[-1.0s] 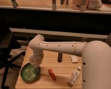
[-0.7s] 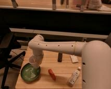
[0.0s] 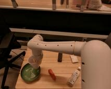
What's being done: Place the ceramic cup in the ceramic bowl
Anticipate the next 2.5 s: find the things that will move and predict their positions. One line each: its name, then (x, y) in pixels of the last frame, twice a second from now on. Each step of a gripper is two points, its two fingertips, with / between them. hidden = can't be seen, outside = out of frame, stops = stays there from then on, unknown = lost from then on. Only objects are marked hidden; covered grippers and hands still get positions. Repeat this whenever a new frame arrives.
robot's right gripper: (40, 64)/(38, 64) (40, 65)/(38, 64) (40, 65)/(37, 65) (40, 65)/(37, 65) (40, 65)/(36, 65) (41, 65)/(35, 65)

